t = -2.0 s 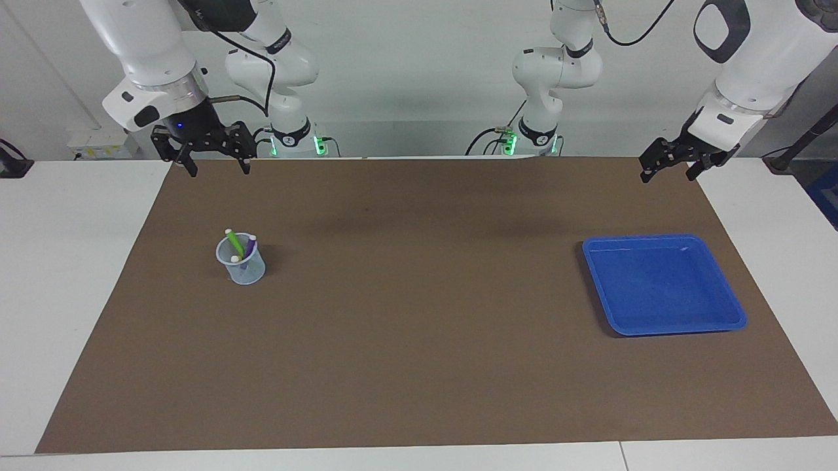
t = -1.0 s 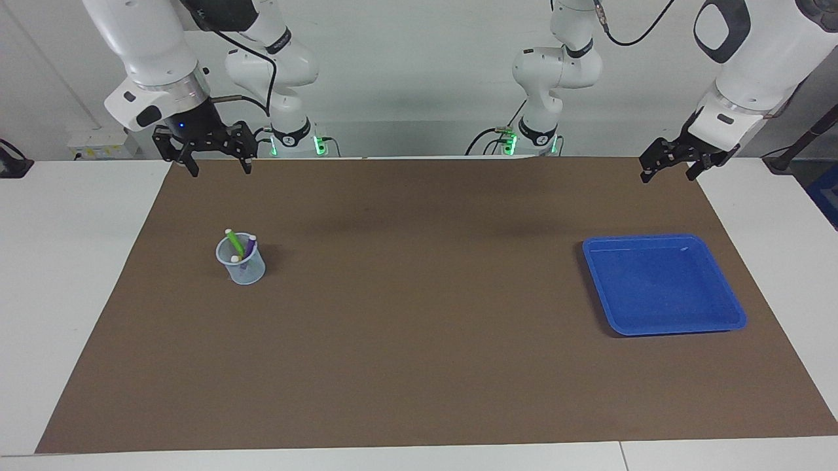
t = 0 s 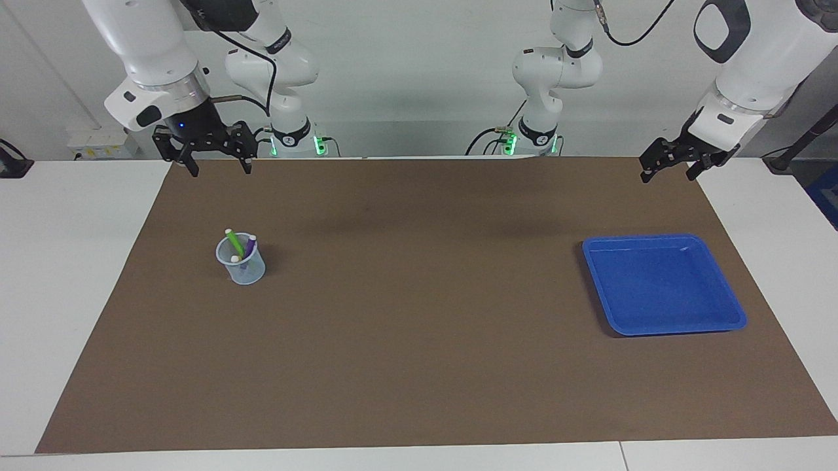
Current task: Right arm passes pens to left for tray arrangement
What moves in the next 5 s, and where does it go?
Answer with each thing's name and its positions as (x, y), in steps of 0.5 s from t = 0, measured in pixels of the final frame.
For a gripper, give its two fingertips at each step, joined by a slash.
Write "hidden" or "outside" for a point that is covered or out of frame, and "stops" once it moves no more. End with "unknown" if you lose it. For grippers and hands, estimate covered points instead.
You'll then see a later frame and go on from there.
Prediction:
robot's right gripper: (198, 173)/(247, 170) (198, 173)/(247, 170) (198, 173)/(247, 170) (198, 173)/(247, 170) (198, 173)/(247, 170) (199, 173)/(248, 171) (207, 186)/(254, 183) (221, 207)/(265, 203) (233, 225)/(275, 219) (239, 237)/(275, 229) (245, 242)/(277, 235)

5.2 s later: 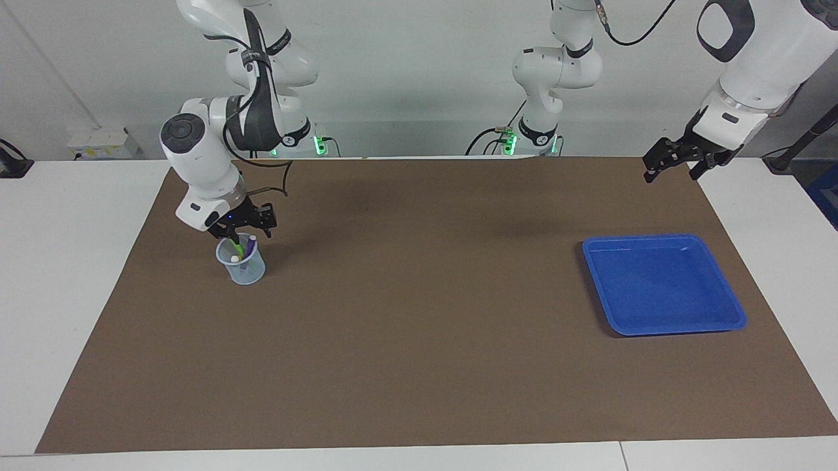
purple pen: (247, 258) (247, 258) (247, 258) (247, 257) (246, 255) (243, 254) (239, 253) (232, 231) (241, 210) (279, 199) (327, 191)
robot's right gripper: (240, 242)/(271, 235) (237, 242)/(261, 237) (239, 243)/(259, 238) (243, 242)/(256, 240) (238, 240)/(246, 239) (232, 240)/(239, 239) (230, 237)/(237, 235) (218, 215)/(226, 213) (227, 189)/(236, 186) (267, 179)/(275, 176) (312, 168)/(319, 166)

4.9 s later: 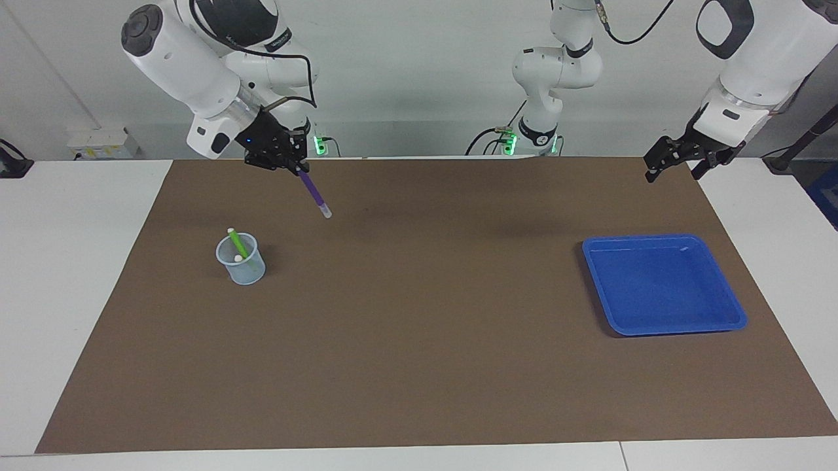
purple pen: (316, 194) (356, 183) (411, 174) (434, 164) (448, 161) (459, 155) (460, 154) (472, 154) (478, 157) (482, 168) (488, 171)
robot's left gripper: (653, 178)/(696, 175) (659, 181)/(703, 177) (667, 183)/(710, 178) (668, 186)/(702, 172) (662, 189)/(686, 166) (641, 195)/(648, 169) (624, 216)/(619, 188) (553, 201)/(556, 174) (538, 196)/(544, 170) (519, 191)/(527, 165) (513, 186)/(520, 161)
robot's right gripper: (299, 172)/(306, 170) (361, 157)/(368, 155) (398, 151)/(405, 149) (429, 141)/(436, 139) (445, 133)/(452, 131) (448, 131)/(455, 129) (453, 130)/(459, 128) (461, 130)/(468, 128) (468, 135)/(475, 132) (472, 143)/(478, 141) (482, 148)/(488, 146)

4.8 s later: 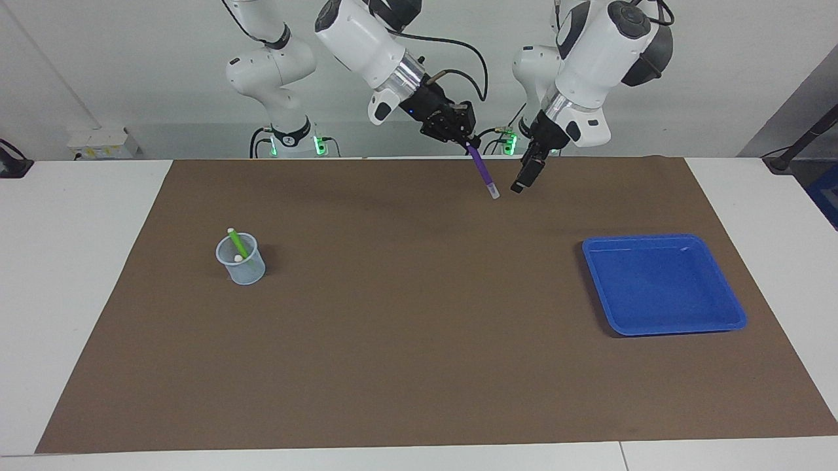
purple pen: (483, 171) (494, 171) (496, 169) (496, 169) (496, 168) (495, 158) stops
robot's left gripper: (515, 189)/(523, 164) (511, 183)/(519, 158) (505, 179)/(512, 156) (497, 176)/(504, 153) (497, 178)/(503, 158) (497, 186)/(502, 166) (497, 186)/(502, 166) (495, 182)/(500, 164) stops
robot's right gripper: (474, 148)/(480, 146) (487, 147)/(494, 145) (488, 147)/(494, 145) (488, 147)/(494, 145) (487, 146)/(494, 144) (486, 136)/(492, 133) stops

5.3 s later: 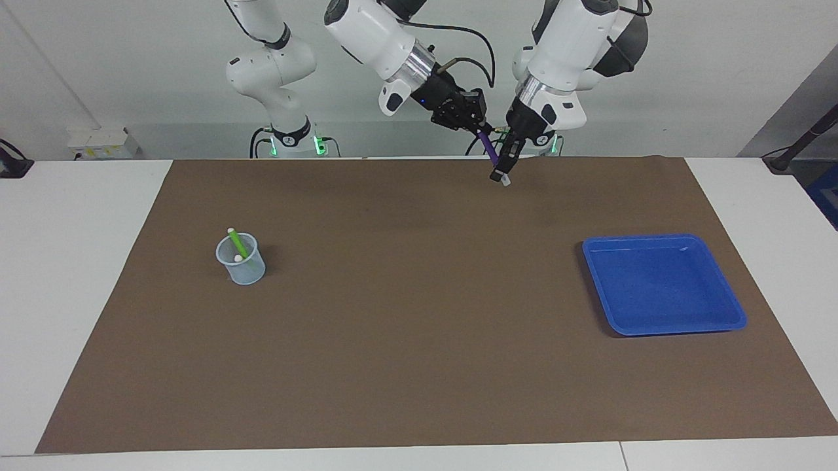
purple pen: (494, 157) (492, 158) (491, 158) (491, 158) (492, 160) (507, 166) (543, 172) (584, 176) (620, 174) (633, 171) (633, 184)
robot's left gripper: (496, 178)/(498, 170) (496, 176)/(498, 171) (497, 175)/(498, 171) (496, 175)/(498, 171) (496, 175)/(498, 171) (515, 181)/(516, 176) (548, 188)/(549, 184) (591, 192)/(594, 189) (624, 189)/(629, 186) (635, 185)/(641, 183) (633, 197)/(640, 196)
robot's right gripper: (484, 134)/(490, 132) (481, 136)/(488, 134) (481, 137)/(487, 135) (477, 138)/(490, 133) (447, 146)/(481, 136) (372, 156)/(411, 149) (290, 183)/(331, 175) (250, 194)/(293, 185) (229, 212)/(271, 201) (211, 229)/(251, 216) (224, 256)/(254, 247)

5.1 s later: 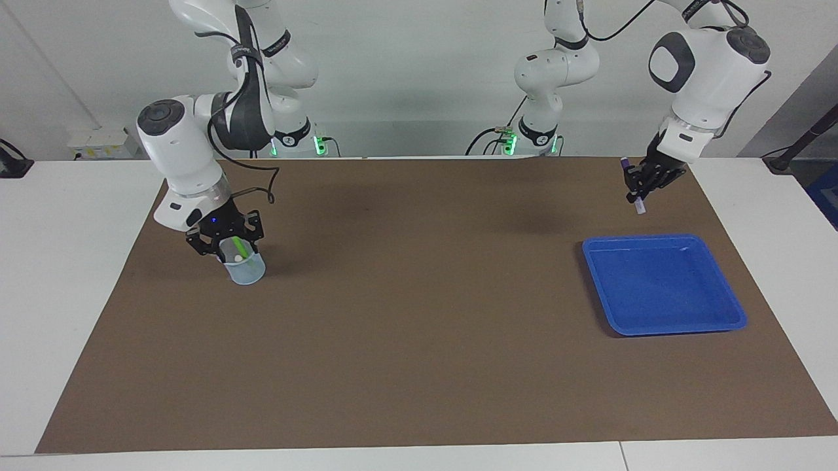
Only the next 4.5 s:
purple pen: (632, 186) (633, 203) (633, 228) (628, 263) (625, 278) (623, 282) (621, 284) stops
yellow pen: (245, 267) (245, 267) (245, 267) (245, 267) (245, 267) (245, 267) (241, 257) (233, 225) (237, 193) (279, 181)
robot's left gripper: (633, 199)/(639, 198) (633, 231)/(639, 230) (633, 253)/(639, 252) (629, 276)/(635, 275) (625, 293)/(631, 292) (624, 298)/(630, 297) (621, 300)/(627, 299) (620, 300)/(630, 299) (617, 300)/(638, 298) (616, 300)/(638, 298)
robot's right gripper: (225, 259)/(255, 250) (228, 262)/(257, 254) (233, 261)/(258, 254) (232, 262)/(253, 256) (234, 265)/(250, 260) (238, 264)/(246, 262) (235, 252)/(243, 250) (223, 211)/(232, 209) (238, 190)/(247, 187) (274, 182)/(282, 179)

